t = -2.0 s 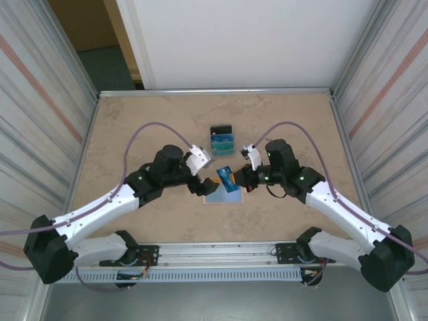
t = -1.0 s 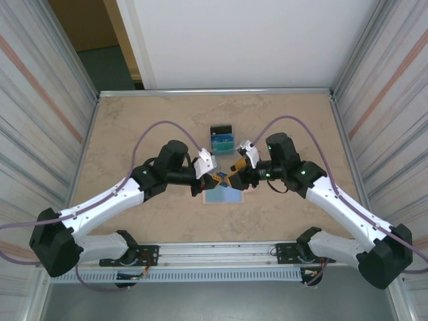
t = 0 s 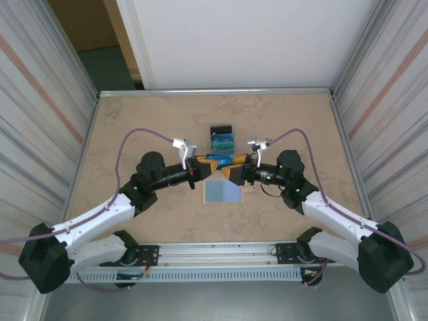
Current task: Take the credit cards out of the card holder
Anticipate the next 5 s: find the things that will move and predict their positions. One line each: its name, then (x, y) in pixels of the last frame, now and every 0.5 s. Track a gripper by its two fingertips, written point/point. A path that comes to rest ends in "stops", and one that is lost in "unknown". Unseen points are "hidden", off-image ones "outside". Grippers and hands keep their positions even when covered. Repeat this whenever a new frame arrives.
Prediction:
blue credit card: (219, 161) (219, 161) (222, 171) (221, 169) (219, 142) (218, 128) (220, 132) (221, 135) stops
robot's left gripper: (218, 161)/(218, 161) (211, 157)/(217, 167) (217, 158)/(220, 167) (221, 172)/(221, 172) (214, 141)/(214, 141) (217, 124)/(217, 124) (221, 129)/(221, 129) (221, 131)/(221, 131) (223, 134)/(223, 134) stops
robot's right gripper: (223, 167)/(227, 160) (220, 165)/(220, 165) (221, 174)/(221, 174) (222, 177)/(224, 172) (231, 164)/(248, 153) (246, 153)/(269, 151) (250, 152)/(273, 153) (251, 153)/(274, 154) (251, 155)/(274, 156) (249, 157)/(272, 158) (246, 159)/(269, 159)

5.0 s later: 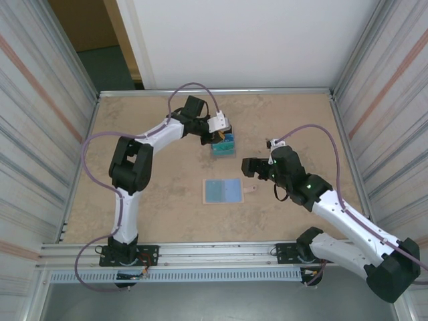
robot's left gripper: (224, 131)/(225, 136) (203, 117)/(217, 137) (158, 146)/(182, 148) (146, 160)/(170, 156) (143, 163)/(167, 158) (142, 163)/(166, 157) (146, 159)/(171, 155) (160, 158)/(184, 159) (174, 166)/(198, 172) (181, 177)/(203, 185) (186, 179)/(206, 188)
robot's right gripper: (246, 159)/(269, 159) (235, 169)/(256, 168) (216, 182)/(230, 178) (204, 190)/(215, 186) (205, 193)/(217, 189) (208, 192)/(215, 190) (214, 190)/(218, 189) (225, 189)/(232, 188) (240, 186)/(248, 187) (228, 182)/(235, 183) (220, 183)/(225, 184)

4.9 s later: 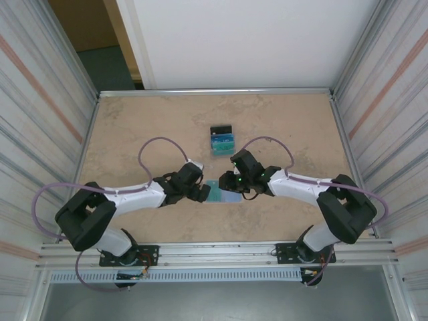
teal credit card: (213, 191) (213, 191) (213, 191) (213, 191) (213, 191) (213, 191) (213, 191) (214, 191) (218, 191) (222, 190) (223, 190)
robot's left gripper: (185, 178)/(206, 187) (187, 181)/(207, 190) (187, 181)/(207, 191) (187, 181)/(207, 191) (187, 182)/(207, 191) (187, 182)/(207, 191) (187, 182)/(207, 191) (186, 183)/(207, 191) (186, 183)/(207, 191) (185, 181)/(206, 190) (195, 175)/(215, 186)
robot's right gripper: (220, 183)/(225, 184) (220, 185)/(224, 186) (219, 186)/(222, 187) (219, 186)/(221, 187) (220, 188)/(222, 189) (220, 189)/(221, 189) (219, 188)/(220, 188) (219, 187)/(219, 187) (224, 187)/(225, 187) (230, 186)/(230, 186) (230, 186)/(230, 186)

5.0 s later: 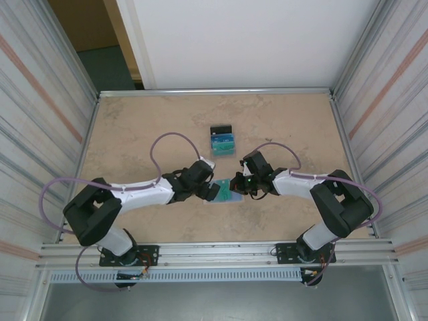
teal credit card: (223, 190) (224, 189) (222, 189) (228, 187) (228, 182) (224, 182) (221, 182) (219, 180) (219, 173) (218, 165) (217, 164)
robot's left gripper: (195, 175)/(215, 186) (198, 177)/(218, 189) (198, 177)/(218, 189) (198, 177)/(217, 189) (193, 167)/(215, 179) (194, 154)/(211, 167) (214, 173)/(217, 183) (219, 183)/(219, 183) (212, 171)/(212, 171) (210, 165)/(210, 165) (209, 163)/(209, 163)
robot's right gripper: (230, 186)/(230, 186) (230, 184)/(230, 184) (225, 184)/(227, 185) (226, 185)/(227, 185) (231, 178)/(231, 178) (225, 178)/(225, 178) (221, 184)/(221, 184) (222, 185)/(225, 180) (228, 176)/(237, 169) (227, 165)/(234, 159) (221, 166)/(222, 164)

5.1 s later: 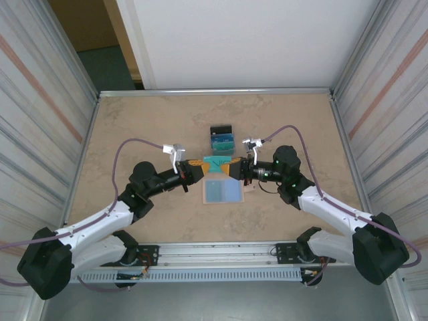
teal credit card: (217, 164) (219, 166) (221, 168) (216, 170) (217, 162) (221, 148) (222, 144) (222, 142) (222, 145) stops
robot's left gripper: (210, 163)/(210, 163) (201, 154)/(211, 163) (192, 141)/(203, 156) (212, 153)/(214, 164) (217, 163)/(217, 163) (224, 143)/(224, 143) (224, 139)/(224, 139) (222, 137)/(222, 137) (224, 140)/(224, 141) (225, 140)/(225, 140) (225, 137)/(226, 144)
robot's right gripper: (221, 165)/(221, 165) (224, 166)/(224, 166) (225, 169)/(225, 169) (220, 170)/(220, 170) (219, 170)/(225, 163) (238, 152)/(259, 148) (258, 151)/(282, 155) stops

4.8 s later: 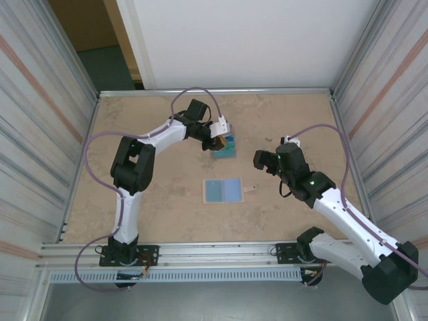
robot's left gripper: (226, 139)/(227, 144) (213, 126)/(220, 144) (166, 148)/(188, 158) (141, 163)/(166, 164) (141, 166)/(166, 166) (142, 166)/(166, 167) (142, 166)/(166, 166) (142, 166)/(167, 166) (151, 161)/(175, 165) (164, 159)/(188, 166) (182, 168)/(202, 180)
robot's right gripper: (261, 152)/(284, 158) (252, 159)/(272, 162) (223, 177)/(235, 175) (211, 190)/(221, 188) (205, 193)/(215, 190) (208, 194)/(216, 192) (207, 194)/(217, 191) (207, 194)/(218, 191) (215, 191)/(219, 190) (224, 188)/(231, 186) (238, 184)/(246, 184)

